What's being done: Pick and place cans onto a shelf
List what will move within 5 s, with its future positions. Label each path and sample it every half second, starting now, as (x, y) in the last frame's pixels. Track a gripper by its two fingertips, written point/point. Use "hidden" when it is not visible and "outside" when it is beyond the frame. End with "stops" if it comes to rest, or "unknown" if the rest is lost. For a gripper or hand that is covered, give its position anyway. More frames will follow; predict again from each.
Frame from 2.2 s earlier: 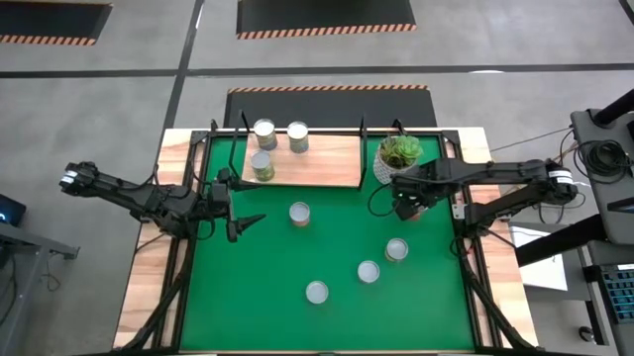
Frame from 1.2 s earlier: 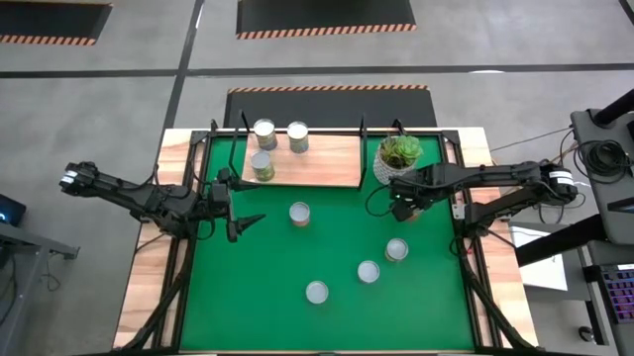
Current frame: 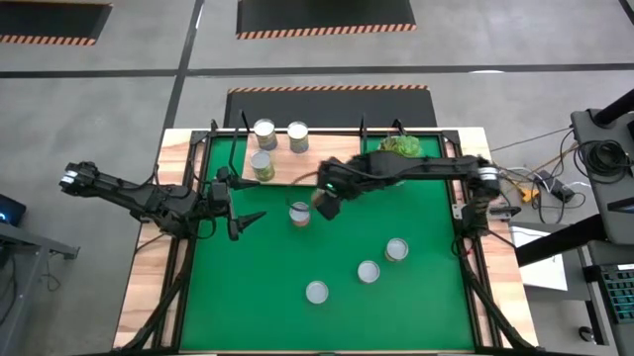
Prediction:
orange and green can: (321, 197) (315, 183) (308, 169) (309, 165) (308, 166) (306, 169) stops
robot's left gripper: (261, 184)/(266, 211) (261, 184)/(266, 211) (261, 184)/(266, 211) (261, 184)/(266, 211) (263, 185)/(269, 212) (281, 190)/(288, 209) (296, 193)/(297, 194) (300, 181)/(300, 181) (297, 176)/(297, 176) (299, 184)/(299, 184) (295, 172)/(295, 172)
robot's right gripper: (326, 199)/(339, 184) (309, 168)/(321, 153) (305, 168)/(319, 151) (314, 161)/(326, 143) (320, 144)/(323, 139) (318, 168)/(318, 168) (327, 172)/(327, 172) (318, 156)/(318, 156) (317, 177)/(317, 177) (324, 163)/(324, 163) (316, 171)/(316, 171)

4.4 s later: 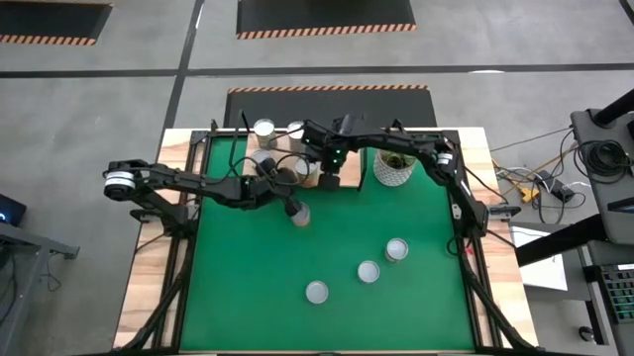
orange and green can: (307, 172) (304, 171) (301, 171) (299, 170) stops
robot's left gripper: (297, 181)/(297, 181) (297, 175)/(297, 175) (294, 171)/(294, 171) (287, 177)/(287, 177) (272, 187)/(272, 187) (267, 184)/(267, 184) (259, 181)/(259, 181) stops
robot's right gripper: (326, 169)/(326, 169) (317, 168)/(317, 168) (318, 174)/(318, 174) (311, 166)/(311, 166) (306, 161)/(306, 161) (294, 152)/(294, 152) (292, 164)/(292, 164) (292, 161)/(292, 161) (295, 165)/(295, 165) (295, 164)/(295, 164) (296, 185)/(296, 185)

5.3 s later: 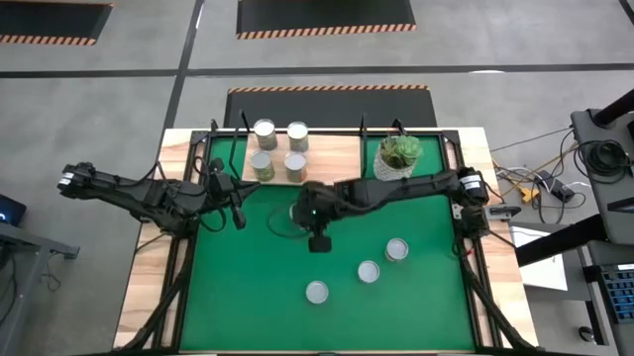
robot's right gripper: (299, 222)/(299, 222) (304, 220)/(304, 220) (301, 222)/(303, 210) (299, 226)/(303, 204) (297, 225)/(301, 204) (300, 225)/(304, 204) (300, 223)/(304, 207) (307, 218)/(310, 201) (321, 173)/(331, 161) (320, 173)/(332, 159) (321, 167)/(329, 154)

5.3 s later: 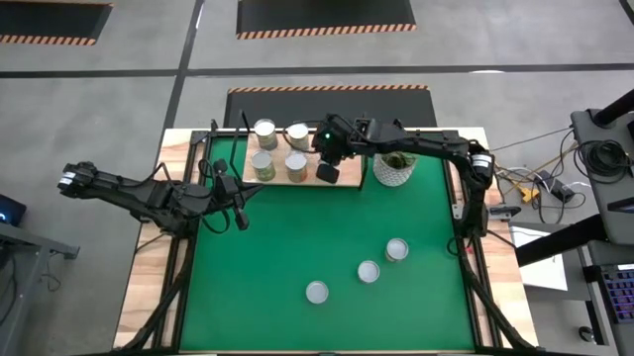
small red can: (326, 163) (325, 169) hidden (326, 151) stops
robot's left gripper: (263, 185)/(263, 185) (263, 185)/(263, 185) (263, 185)/(263, 185) (263, 185)/(263, 185) (263, 185)/(263, 185) (268, 189)/(268, 189) (290, 242)/(290, 242) (297, 283)/(297, 283) (303, 309)/(303, 309) stops
robot's right gripper: (320, 153)/(321, 151) (322, 165)/(322, 165) (324, 154)/(324, 154) (324, 143)/(324, 143) (316, 157)/(316, 157) (319, 253)/(319, 253) (329, 282)/(329, 282) (334, 293)/(334, 293) (336, 295)/(335, 292) (334, 299)/(327, 278) (384, 276)/(380, 252)

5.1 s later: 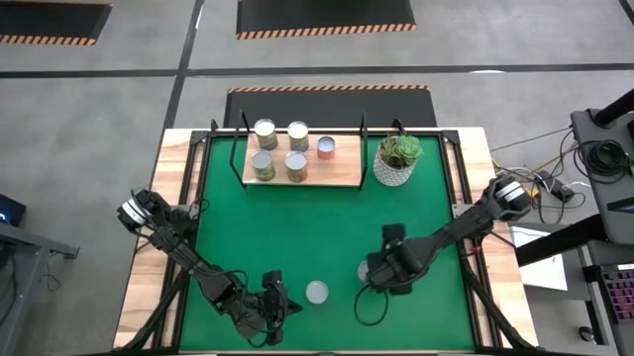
orange and green can: hidden hidden hidden (392, 249) (356, 231) (310, 210) (257, 215) hidden hidden hidden hidden
robot's left gripper: (302, 310)/(302, 310) (302, 309)/(302, 309) (303, 307)/(303, 307) (299, 298)/(299, 298) (267, 235)/(267, 235) (261, 227)/(261, 227) (263, 230)/(263, 230) (244, 224)/(244, 224) (216, 232)/(216, 232) (202, 230)/(216, 234) (198, 227)/(217, 233)
robot's right gripper: (390, 272)/(387, 247) (399, 264)/(400, 240) (395, 261)/(397, 241) (395, 259)/(397, 242) (362, 244)/(364, 225) (323, 196)/(324, 179) (322, 198)/(323, 185) (319, 238)/(316, 224) (309, 238)/(306, 224) (315, 236)/(311, 221) (316, 236)/(312, 222)

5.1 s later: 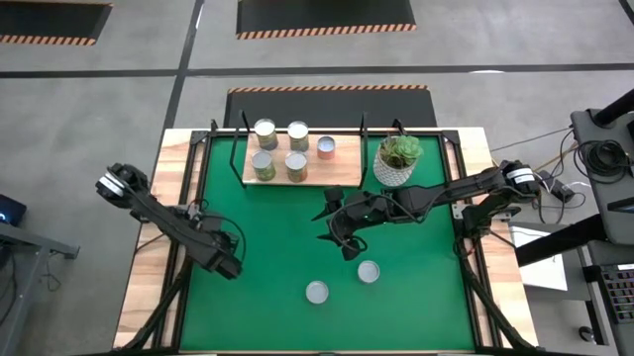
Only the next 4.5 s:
orange and green can: hidden hidden hidden (288, 254) (296, 259) (298, 253) (299, 248) (300, 242) (303, 227) (306, 213)
robot's left gripper: (198, 228)/(216, 233) (204, 234)/(221, 238) (232, 235)/(247, 240) (279, 247)/(289, 262) (288, 252)/(298, 269) (289, 243)/(300, 258) (290, 236)/(303, 251) (290, 236)/(303, 251) (289, 234)/(305, 253) (281, 239)/(296, 259)
robot's right gripper: (316, 236)/(312, 222) (316, 236)/(312, 222) (318, 236)/(313, 222) (327, 234)/(322, 219) (319, 249)/(312, 227) (310, 256)/(300, 229) (307, 256)/(297, 228) (306, 253)/(299, 231) (307, 252)/(300, 230) (309, 228)/(305, 207)

